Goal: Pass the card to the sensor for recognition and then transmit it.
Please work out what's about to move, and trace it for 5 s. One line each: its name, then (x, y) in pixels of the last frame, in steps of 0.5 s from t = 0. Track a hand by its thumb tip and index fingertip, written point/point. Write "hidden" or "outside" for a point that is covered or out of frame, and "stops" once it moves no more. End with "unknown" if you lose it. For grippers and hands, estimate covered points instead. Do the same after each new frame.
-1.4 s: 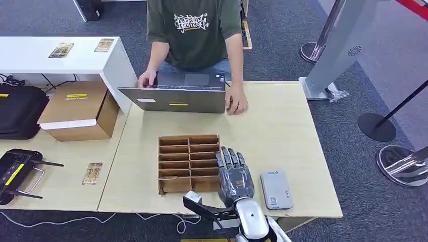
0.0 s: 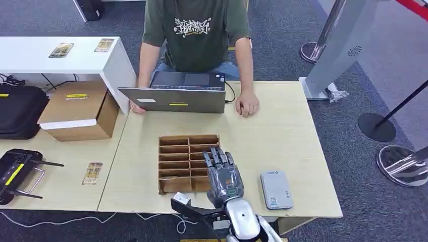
gold printed card: hidden hidden hidden hidden hidden hidden hidden (270, 84) (254, 70) (234, 52) (215, 33)
five-fingered robot hand: (210, 183)/(205, 154) (211, 183)/(206, 154) (209, 179)/(206, 174) (209, 175)/(208, 168) (222, 164)/(223, 157) (246, 141)/(248, 136) (257, 115)/(261, 110) (268, 90)/(274, 85) (258, 74)/(264, 60) (243, 60)/(249, 35) (227, 45)/(233, 11)
human hand on the left: (144, 107)/(143, 113) (145, 107)/(144, 113) (145, 107)/(144, 113) (145, 107)/(144, 113) (145, 107)/(144, 113) (153, 102)/(151, 108) (173, 88)/(171, 97) (193, 75)/(190, 86) (200, 59)/(199, 71) (204, 43)/(205, 54) (208, 27)/(211, 38)

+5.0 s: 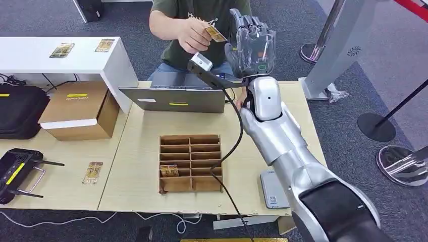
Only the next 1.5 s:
gold printed card: (215, 33) (175, 38) (135, 42) (104, 45)
five-fingered robot hand: (227, 45)/(233, 11) (227, 50)/(233, 9) (226, 54)/(233, 6) (226, 57)/(233, 5)
human hand on the left: (208, 27)/(211, 38) (188, 32)/(188, 41) (168, 36)/(165, 45) (152, 40)/(147, 47)

